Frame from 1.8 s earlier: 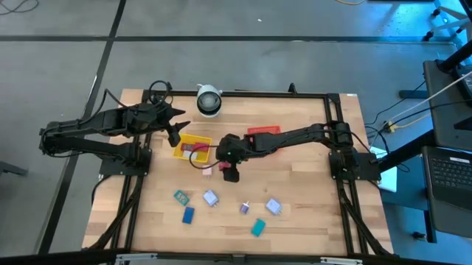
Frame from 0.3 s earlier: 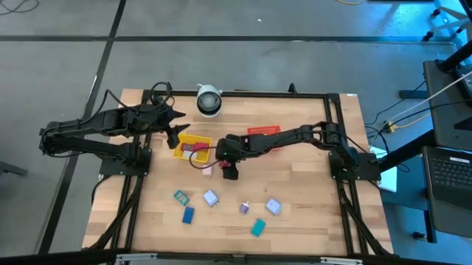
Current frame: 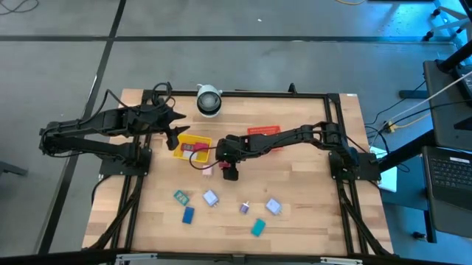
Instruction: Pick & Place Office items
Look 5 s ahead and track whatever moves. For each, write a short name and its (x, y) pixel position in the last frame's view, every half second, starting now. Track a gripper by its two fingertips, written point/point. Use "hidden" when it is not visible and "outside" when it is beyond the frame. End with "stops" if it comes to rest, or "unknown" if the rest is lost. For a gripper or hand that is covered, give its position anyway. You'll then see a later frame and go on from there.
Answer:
robot's right gripper: (223, 169)/(224, 154) (224, 167)/(225, 152) (224, 166)/(226, 151) (226, 164)/(226, 149) (229, 164)/(225, 148) (231, 166)/(219, 155) (232, 163)/(221, 153) (232, 161)/(222, 151) (233, 161)/(223, 152) (231, 159)/(225, 152) (227, 157)/(222, 149)

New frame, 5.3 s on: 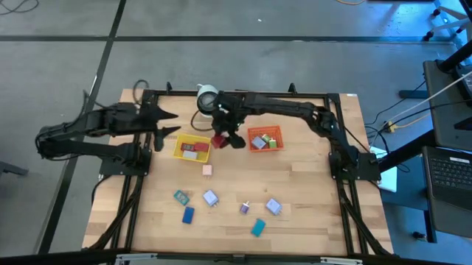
red charger plug: (218, 141) (220, 124) (228, 109) (243, 97) (259, 105) (262, 118) (268, 130) (268, 134) stops
robot's left gripper: (178, 117)/(181, 127) (171, 111)/(174, 121) (172, 110)/(174, 120) (172, 110)/(174, 120) (174, 112)/(177, 122) (181, 114)/(184, 123) (185, 117)/(188, 126) (187, 117)/(191, 126) (189, 118)/(192, 127) stops
robot's right gripper: (220, 147)/(215, 139) (221, 134)/(215, 125) (231, 116)/(226, 108) (247, 104)/(241, 95) (263, 119)/(259, 113) (261, 125)/(259, 118) (265, 136)/(266, 128) (264, 139)/(266, 131) (267, 141)/(269, 133) stops

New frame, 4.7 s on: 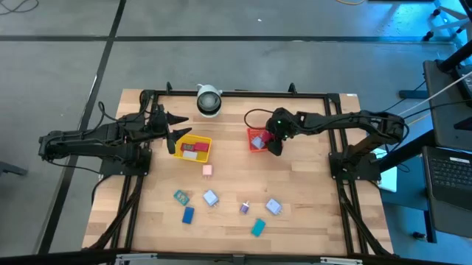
robot's left gripper: (189, 119)/(192, 128) (189, 121)/(192, 130) (190, 122)/(192, 131) (190, 124)/(192, 133) (190, 124)/(192, 133) (191, 127)/(193, 136) (191, 130)/(193, 138) (191, 132)/(192, 141) stops
robot's right gripper: (265, 143)/(268, 136) (267, 141)/(272, 129) (261, 141)/(267, 131) (262, 139)/(269, 129) (271, 152)/(277, 142) (276, 189)/(281, 179) (274, 203)/(280, 192) (271, 210)/(278, 198) (273, 211)/(280, 200) (271, 214)/(278, 203) (271, 217)/(278, 204)

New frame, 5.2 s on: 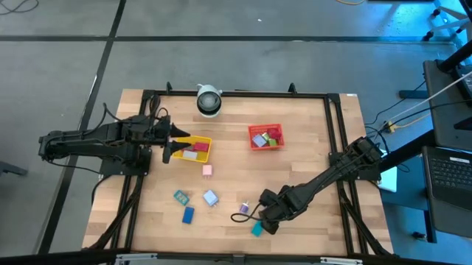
light blue charger plug: hidden hidden hidden hidden hidden (277, 154) (280, 132) (274, 133) (267, 134) (260, 135) (259, 136)
robot's left gripper: (191, 136)/(191, 144) (190, 137)/(191, 145) (190, 137)/(191, 145) (190, 137)/(191, 145) (189, 137)/(189, 146) (186, 134)/(185, 143) (186, 130)/(185, 140) (190, 123)/(192, 133) (197, 125)/(199, 134) (198, 126)/(201, 135) (199, 129)/(201, 139)
robot's right gripper: (269, 219)/(277, 206) (265, 218)/(274, 206) (268, 216)/(274, 207) (267, 216)/(272, 207) (267, 192)/(272, 183) (276, 155)/(281, 146) (276, 138)/(279, 131) (266, 129)/(269, 123) (259, 134)/(263, 129) (258, 139)/(262, 133) (255, 137)/(260, 130)

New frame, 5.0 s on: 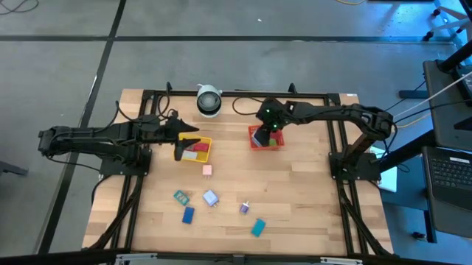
teal eraser with printed label: (181, 197) (181, 197) (181, 197) (181, 197) (181, 197) hidden hidden hidden hidden (194, 168) (189, 138)
robot's left gripper: (199, 130)/(201, 139) (196, 150)/(192, 160) (181, 166)/(178, 175) (182, 184)/(178, 194) (181, 188)/(176, 199) (182, 190)/(174, 199) (186, 192)/(179, 201) (185, 194)/(180, 200) (185, 194)/(181, 200) (195, 165)/(194, 173) (189, 134)/(190, 141)
robot's right gripper: (255, 136)/(260, 129) (259, 125)/(264, 117) (258, 127)/(263, 118) (256, 129)/(262, 120) (256, 133)/(262, 124) (255, 137)/(261, 127) (255, 137)/(261, 127) (255, 138)/(260, 128) (255, 138)/(260, 128) (255, 137)/(260, 127) (272, 116)/(280, 107)

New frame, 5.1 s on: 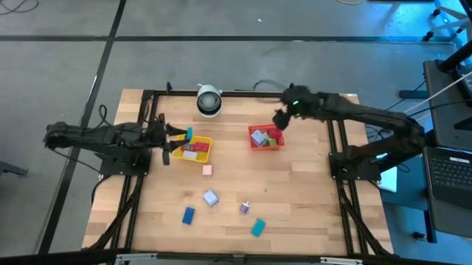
teal eraser with printed label: (189, 134) (192, 136) (194, 138) (195, 141) (194, 145) (193, 147) (192, 145) (191, 142) stops
robot's left gripper: (189, 133)/(190, 140) (191, 128)/(193, 134) (196, 134)/(198, 140) (190, 139)/(191, 144) (189, 147)/(190, 153) (191, 146)/(192, 153) (190, 142)/(192, 151) (189, 135)/(191, 144) (191, 137)/(193, 145) (205, 128)/(204, 137) (193, 128)/(193, 137)
robot's right gripper: (274, 112)/(283, 103) (287, 121)/(291, 113) (284, 129)/(287, 121) (284, 129)/(286, 121) (284, 129)/(286, 121) (284, 130)/(286, 122) (284, 132)/(286, 123) (284, 132)/(286, 123) (284, 132)/(286, 123) (278, 128)/(281, 119) (253, 145)/(254, 133)

